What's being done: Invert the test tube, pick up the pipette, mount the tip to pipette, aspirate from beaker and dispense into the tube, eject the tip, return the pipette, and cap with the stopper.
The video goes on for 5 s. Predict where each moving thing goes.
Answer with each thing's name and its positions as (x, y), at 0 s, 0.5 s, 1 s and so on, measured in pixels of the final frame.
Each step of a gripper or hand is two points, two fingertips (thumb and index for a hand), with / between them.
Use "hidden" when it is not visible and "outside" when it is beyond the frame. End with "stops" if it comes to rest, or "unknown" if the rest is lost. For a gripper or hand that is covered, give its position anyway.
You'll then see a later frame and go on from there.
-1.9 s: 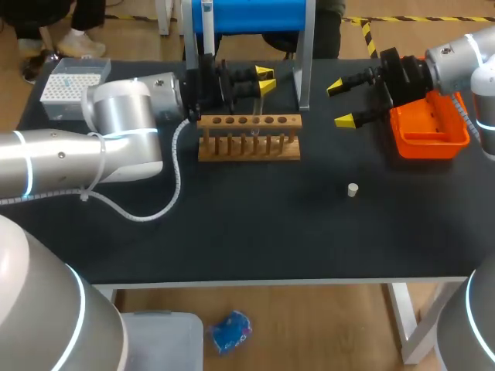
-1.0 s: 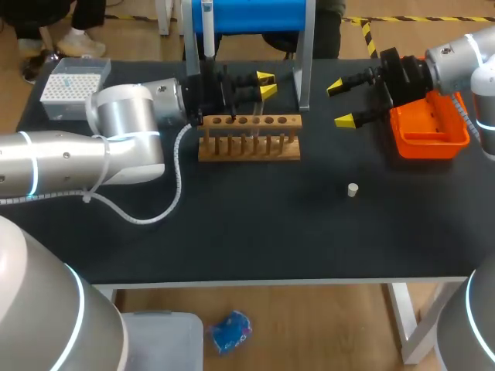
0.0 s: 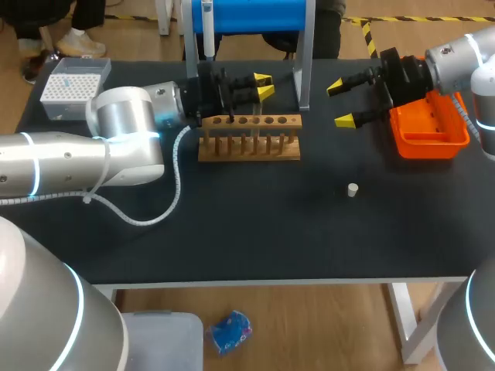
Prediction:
robot's left gripper: (272, 80)/(274, 86) (270, 79)/(272, 88) (260, 56)/(266, 85) (244, 41)/(248, 72) (207, 36)/(214, 67) (202, 36)/(211, 67) (133, 52)/(150, 78) (106, 63)/(128, 90) (69, 70)/(94, 90) (52, 68)/(80, 80) (51, 69)/(80, 81)

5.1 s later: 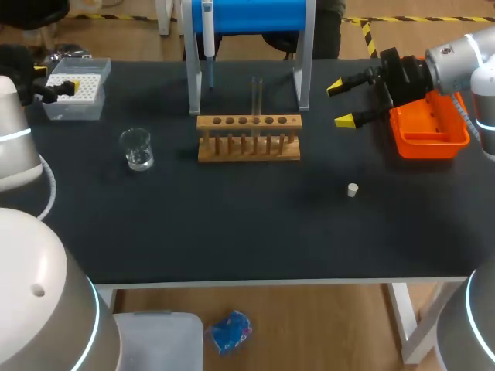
robot's left gripper: (47, 71)/(76, 82) (40, 69)/(72, 73) (44, 77)/(77, 77) (46, 76)/(79, 77) (42, 77)/(75, 77) (46, 77)/(79, 75) (46, 77)/(79, 75) (47, 79)/(80, 77) (57, 78)/(73, 78) (61, 78)/(70, 78) (63, 77)/(66, 77)

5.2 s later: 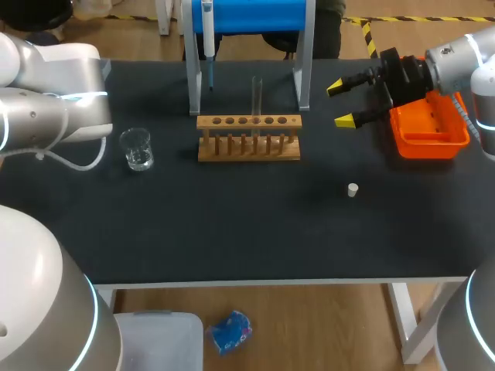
blue pipette tip: hidden hidden hidden hidden (82, 57) (95, 58) (93, 59) (121, 74) (145, 85) (162, 89) (198, 100)
robot's left gripper: (63, 74)/(66, 74) (60, 67)/(63, 67) (64, 53)/(66, 53) (68, 52)/(71, 53) (72, 49)/(75, 50) (102, 43)/(104, 45) (94, 44)/(96, 46) (123, 56)/(124, 59) (155, 73)/(155, 75) (158, 74)/(159, 77) (204, 88)/(205, 91)

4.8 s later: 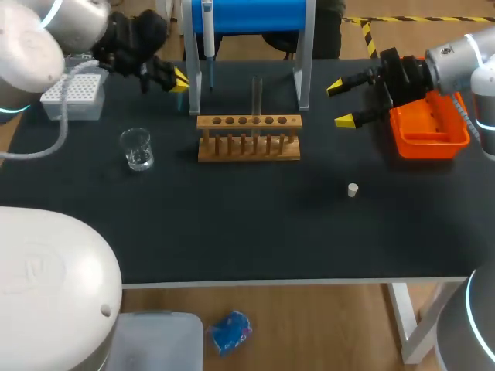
blue pipette tip: (181, 96) (224, 107) (236, 117) (236, 118) (240, 119) (259, 123) (275, 126) stops
robot's left gripper: (186, 84)/(186, 87) (230, 95)/(231, 98) (243, 105)/(244, 108) (243, 106)/(244, 108) (248, 107)/(249, 110) (276, 115)/(277, 117) (283, 114)/(284, 117) stops
robot's right gripper: (333, 122)/(325, 95) (333, 122)/(325, 95) (333, 122)/(325, 95) (330, 117)/(322, 89) (328, 133)/(319, 102) (322, 150)/(317, 119) (322, 149)/(315, 119) (302, 150)/(293, 120) (278, 150)/(268, 120) (267, 145)/(260, 124) (266, 134)/(265, 131)

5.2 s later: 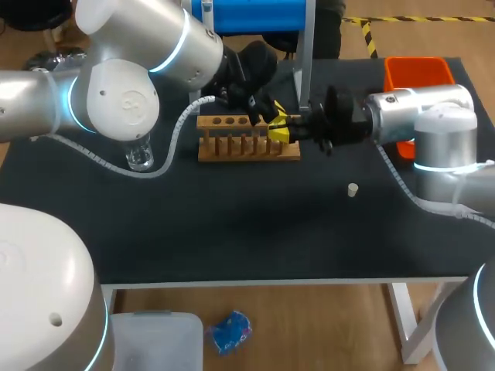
blue pipette tip: (275, 127) (289, 126) (326, 126) (348, 128) (359, 130) stops
robot's left gripper: (284, 115)/(284, 117) (280, 105)/(287, 126) (278, 100)/(289, 132) (278, 100)/(289, 132) (278, 100)/(289, 132) (277, 100)/(289, 131) (220, 80)/(242, 108) (199, 67)/(222, 96) (198, 66)/(221, 95) (164, 26)/(186, 54) (166, 13)/(190, 35)
robot's right gripper: (266, 134)/(265, 132) (274, 133)/(274, 131) (319, 131)/(318, 130) (339, 134)/(338, 132) (351, 136)/(351, 134) stops

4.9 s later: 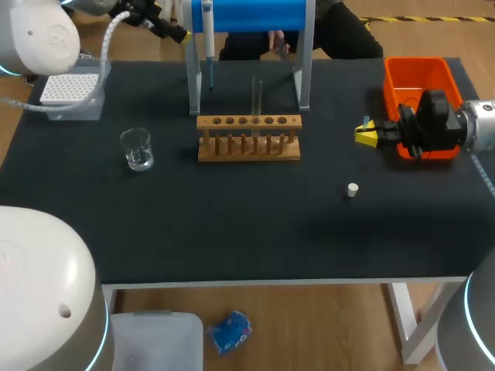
human hand on the left: (282, 37)/(271, 49) (288, 40)/(276, 51) (294, 41)/(282, 50) (297, 47)/(290, 57) (298, 52)/(291, 61) (298, 57)/(291, 64) (295, 58)/(288, 65) (294, 58)/(287, 66) (295, 57)/(288, 65) (296, 54)/(290, 62) (297, 49)/(292, 58)
human hand on the right: outside outside outside (320, 49)/(327, 56) (315, 54)/(321, 61) (309, 60)/(314, 66) (309, 60)/(314, 66) (309, 60)/(314, 66) (309, 59)/(314, 66) (310, 55)/(315, 63) (311, 48)/(315, 59)
robot's left gripper: (162, 12)/(187, 35) (167, 13)/(192, 35) (185, 18)/(216, 34) (193, 17)/(225, 34) (198, 21)/(232, 34) (193, 20)/(230, 28) (190, 18)/(227, 22) (194, 18)/(231, 19) (194, 16)/(230, 16) stops

